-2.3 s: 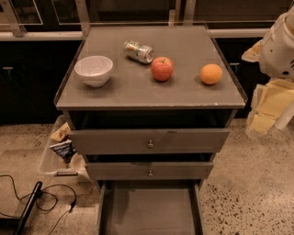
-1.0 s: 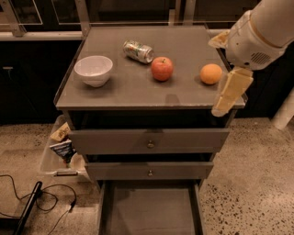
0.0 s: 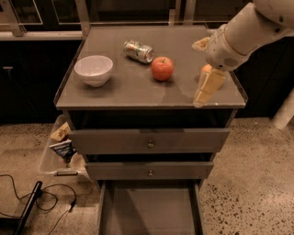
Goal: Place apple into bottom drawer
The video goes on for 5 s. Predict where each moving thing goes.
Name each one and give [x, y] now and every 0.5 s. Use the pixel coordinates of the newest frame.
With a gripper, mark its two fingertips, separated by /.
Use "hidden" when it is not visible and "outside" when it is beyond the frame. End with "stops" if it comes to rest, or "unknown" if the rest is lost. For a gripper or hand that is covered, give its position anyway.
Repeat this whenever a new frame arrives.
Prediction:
red apple: [162, 69] [162, 69] [162, 69] [162, 69] [162, 69] [162, 69] [162, 69] [162, 69] [162, 69] [164, 69] [170, 71]
robot gripper: [198, 105]/[193, 46] [190, 96]/[192, 48] [189, 91]/[195, 50] [179, 87]/[186, 48] [170, 84]/[177, 47] [162, 84]/[169, 50] [158, 83]/[164, 55] [157, 80]/[162, 58] [157, 78]/[162, 59] [159, 79]/[163, 58] [166, 84]/[168, 60]

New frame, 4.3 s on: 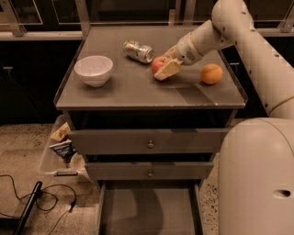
red apple: [162, 68] [168, 70] [180, 85] [192, 112] [191, 137] [186, 152] [178, 161] [165, 190] [160, 208] [166, 208] [171, 207]
robot gripper: [157, 77]/[162, 58] [164, 83]/[167, 60] [176, 100]/[176, 73] [188, 128]/[187, 98] [187, 152]/[187, 124] [182, 167]/[182, 140] [175, 174]/[175, 149] [163, 203]/[163, 179] [158, 221]/[160, 198] [163, 220]/[166, 198] [168, 218]/[171, 197]

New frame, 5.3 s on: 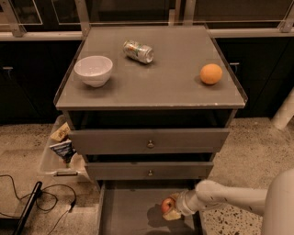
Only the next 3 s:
red apple: [169, 206] [167, 203] [167, 199] [165, 200] [164, 202] [162, 204] [162, 205]
robot gripper: [164, 217]/[169, 197] [162, 213]/[168, 194] [162, 208]/[168, 190] [160, 209]/[167, 191] [159, 211]/[165, 193] [158, 213]/[164, 195] [158, 214]/[164, 196]

